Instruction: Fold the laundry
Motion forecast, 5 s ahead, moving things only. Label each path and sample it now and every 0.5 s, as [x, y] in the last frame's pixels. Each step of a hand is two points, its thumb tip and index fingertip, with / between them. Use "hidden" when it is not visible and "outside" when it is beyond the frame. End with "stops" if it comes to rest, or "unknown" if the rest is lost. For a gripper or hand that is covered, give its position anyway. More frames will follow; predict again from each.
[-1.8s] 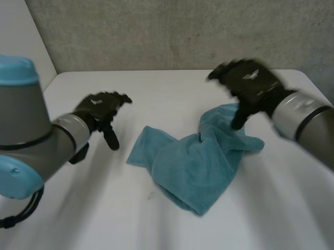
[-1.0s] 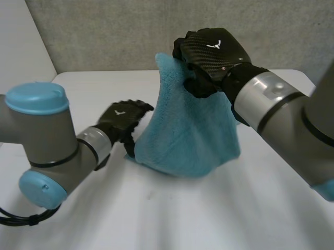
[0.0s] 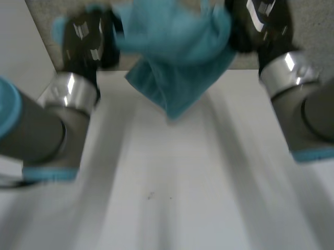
teal towel: [164, 47] [167, 92] [169, 138] [171, 138] [173, 109] [179, 103] [189, 134] [196, 158] [193, 156] [194, 154] [191, 118]
left robot hand: [115, 55]/[120, 34] [124, 107]/[135, 82] [134, 159]/[149, 129] [139, 148]/[153, 121] [142, 94]/[150, 75] [137, 80]/[143, 66] [122, 127]/[128, 113] [109, 165]/[114, 152] [103, 166]/[109, 153] [100, 163]/[106, 152] outside
right robot hand: [232, 42]/[229, 22] [229, 88]/[222, 69] [225, 134]/[216, 116] [229, 123]/[221, 105] [239, 74]/[232, 55] [241, 64]/[232, 42] [234, 114]/[216, 83] [230, 156]/[204, 120] [239, 155]/[215, 130] [247, 142]/[228, 126] outside

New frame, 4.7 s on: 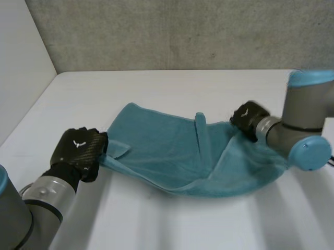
teal towel: [194, 154] [188, 95] [182, 36] [175, 79] [169, 131] [166, 137] [166, 137] [165, 138] [165, 139] [167, 137] [171, 142]
left robot hand: [99, 162]/[104, 151] outside outside [85, 137]/[88, 127] [78, 158]/[86, 132] [73, 148]/[95, 114] [82, 152]/[102, 132] [81, 146]/[96, 131] [71, 147]/[84, 132] [25, 143]/[34, 131] [35, 141]/[41, 133]
right robot hand: [249, 137]/[233, 124] outside outside [262, 130]/[256, 115] [271, 138]/[265, 122] [275, 146]/[268, 129] [275, 148]/[268, 131] [275, 149]/[268, 132] [276, 149]/[269, 132] [304, 162]/[290, 144] [299, 153]/[285, 136]

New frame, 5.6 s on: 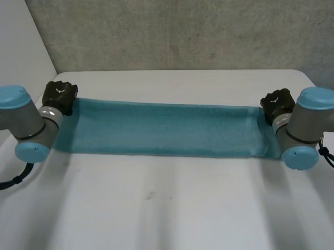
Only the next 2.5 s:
teal towel: [170, 130] [176, 134] [176, 134] [176, 134] [243, 144] [190, 140]
left robot hand: [71, 109]/[75, 98] [81, 111]/[92, 74] [78, 125]/[87, 78] [83, 138]/[92, 91] [82, 135]/[91, 87] [80, 131]/[89, 82]
right robot hand: [269, 120]/[263, 106] [277, 107]/[269, 74] [306, 155]/[298, 124] [296, 160]/[291, 142] outside [171, 120]/[154, 98]

